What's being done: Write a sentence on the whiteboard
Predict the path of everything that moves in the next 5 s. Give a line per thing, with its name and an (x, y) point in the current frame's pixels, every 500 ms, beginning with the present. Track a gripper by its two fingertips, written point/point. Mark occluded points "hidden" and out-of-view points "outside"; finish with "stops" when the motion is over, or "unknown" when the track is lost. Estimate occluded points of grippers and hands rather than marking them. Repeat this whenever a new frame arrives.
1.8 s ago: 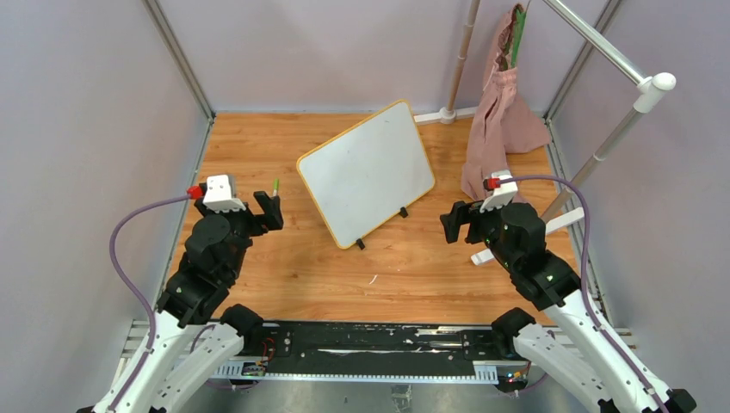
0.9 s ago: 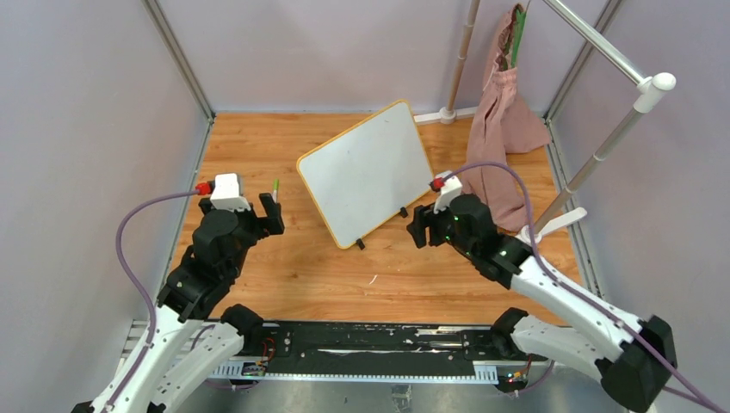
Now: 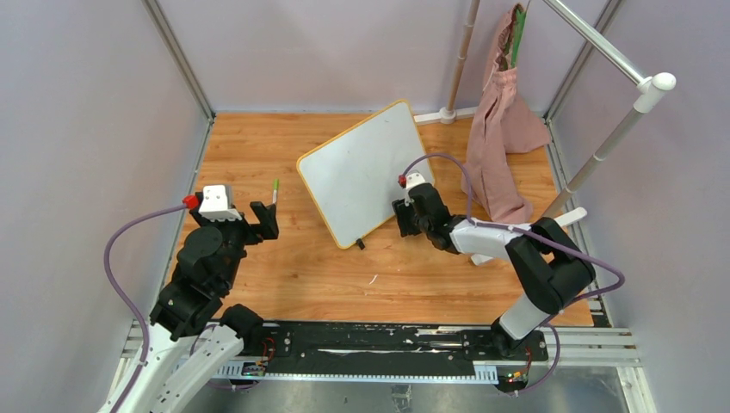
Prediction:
yellow-framed whiteboard: (366, 173) (366, 173) (366, 173) (377, 167) (395, 164) (396, 168) stops
robot's left gripper: (235, 206)/(273, 203) (236, 206)/(274, 203) (237, 205)/(275, 204) (237, 206)/(275, 204) (238, 206)/(277, 204) (240, 206)/(278, 205) (240, 206)/(278, 206) (244, 206)/(282, 205) (257, 198)/(286, 185) (281, 182)/(305, 171) (292, 166)/(315, 159)
robot's right gripper: (399, 222)/(414, 216) (399, 213)/(411, 209) (401, 214)/(405, 212) (404, 214)/(408, 213) (408, 217)/(412, 217) (408, 221)/(412, 221) (405, 227)/(411, 226) (400, 231)/(418, 227) (399, 235)/(411, 229) (410, 241)/(429, 235) (441, 200)/(468, 206)

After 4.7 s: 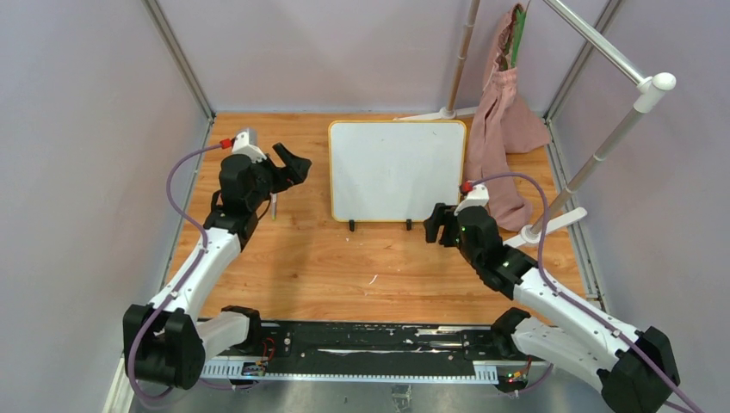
robot's left gripper: (285, 169)/(309, 160) (299, 164)/(320, 156) (312, 154)/(328, 146) (312, 154)/(328, 147) (314, 158)/(330, 152) (316, 160)/(331, 154) (317, 163)/(331, 157) (325, 169)/(332, 166) (330, 170)/(332, 170) (331, 172)/(333, 172) (329, 180)/(331, 181)
robot's right gripper: (426, 221)/(449, 221) (448, 185)/(474, 194) (445, 177)/(469, 187) (440, 175)/(463, 184) (438, 176)/(458, 184) (435, 180)/(450, 185) (435, 185)/(453, 190) (443, 193)/(463, 196) (412, 229)/(432, 227) (408, 233)/(428, 231) (406, 230)/(425, 225)

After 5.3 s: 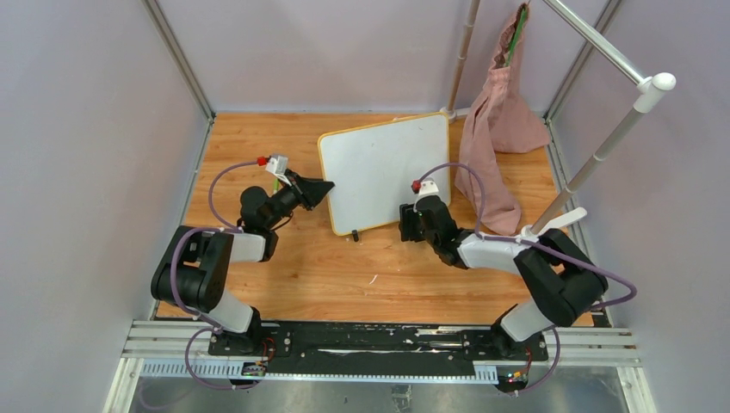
robot's left gripper: (330, 181)/(332, 182) (329, 184)/(331, 185) (326, 186)/(328, 187) (324, 191)/(326, 191) (323, 192)/(329, 194) (310, 190)/(328, 195) (258, 184)/(289, 180) (252, 193)/(281, 180) (263, 200)/(286, 193) (267, 203)/(277, 200) (271, 203)/(272, 203)
robot's right gripper: (400, 225)/(416, 221) (406, 222)/(410, 221) (409, 221)/(411, 220) (416, 220)/(419, 219) (419, 220)/(425, 219) (418, 214)/(439, 212) (423, 211)/(445, 209) (420, 230)/(437, 226) (416, 231)/(430, 225) (419, 224)/(432, 218) (425, 222)/(438, 216)

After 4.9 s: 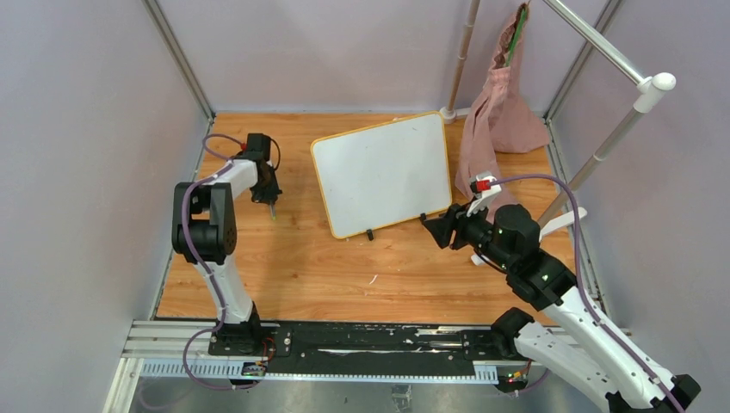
white marker pen: (271, 201) (280, 194) (288, 187) (296, 180) (305, 191) (309, 195) (308, 195) (308, 195) (327, 205) (344, 215) (343, 218)
green marker cap: hidden hidden hidden (286, 155) (297, 167) (300, 171) (299, 170) (300, 170) (319, 182) (336, 193) (333, 195)
robot's left gripper: (272, 202)/(272, 202) (263, 213)/(263, 213) (278, 187)/(279, 187) (301, 184)/(301, 184) (311, 198)/(311, 198) (311, 199)/(311, 200) (311, 199)/(312, 200) (312, 201)/(312, 201) (312, 193)/(319, 214) (333, 185)/(337, 202) (339, 191)/(340, 201)
robot's right gripper: (425, 222)/(438, 216) (426, 225)/(439, 219) (406, 243)/(418, 231) (354, 242)/(366, 224) (313, 216)/(326, 197) (315, 216)/(327, 197) (314, 233)/(325, 211) (308, 224)/(314, 210) (322, 225)/(322, 224) (345, 239)/(345, 238) (346, 240)/(347, 239)

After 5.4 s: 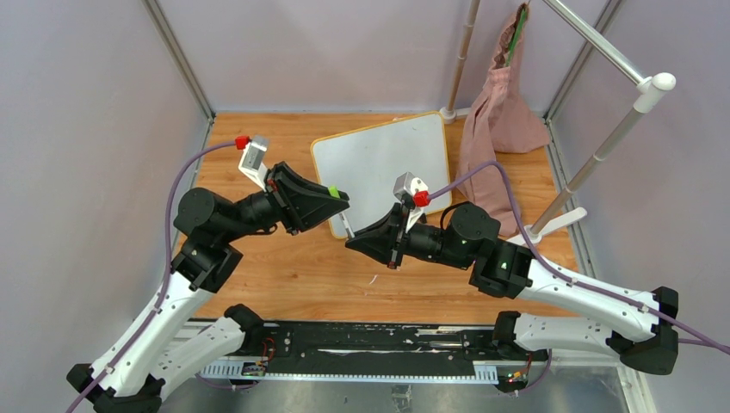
white marker pen: (343, 218) (340, 217) (341, 218) (352, 226) (394, 235) (442, 238) (464, 244) (469, 246) (470, 246) (471, 246) (453, 251)
robot's left gripper: (347, 197)/(348, 201) (344, 195)/(345, 198) (344, 196)/(344, 199) (345, 202)/(346, 205) (334, 192)/(335, 194) (357, 264)/(360, 267) (363, 274)/(366, 277) (366, 281)/(369, 284) (366, 281)/(370, 286) (365, 279)/(372, 287) (360, 265)/(373, 280)
robot's right gripper: (347, 240)/(347, 239) (339, 240)/(349, 218) (327, 217)/(331, 211) (338, 226)/(338, 225) (369, 229)/(370, 228) (434, 231)/(435, 230) (457, 236)/(458, 236) stops

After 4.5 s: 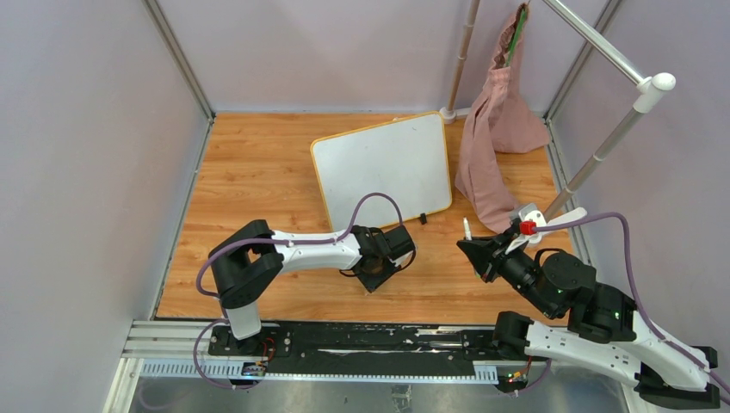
white marker pen: (471, 246) (452, 251) (433, 256) (412, 264) (398, 271) (387, 276) (386, 266) (384, 249) (375, 229) stops
robot's left gripper: (365, 278)/(372, 287) (359, 263)/(373, 278) (334, 219)/(361, 237) (335, 230)/(347, 271) (365, 242)/(367, 282) (373, 252)/(373, 275) (377, 266)/(377, 267) (364, 240)/(364, 241) (347, 223)/(347, 224) stops
robot's right gripper: (461, 239)/(462, 238) (461, 239)/(462, 238) (436, 244)/(437, 243) (400, 272)/(400, 270) (377, 277)/(377, 276) (374, 281)/(374, 279) (374, 280)/(374, 279) (383, 283)/(386, 246) (365, 245)/(374, 212) (357, 234)/(363, 212) (357, 224)/(361, 209)

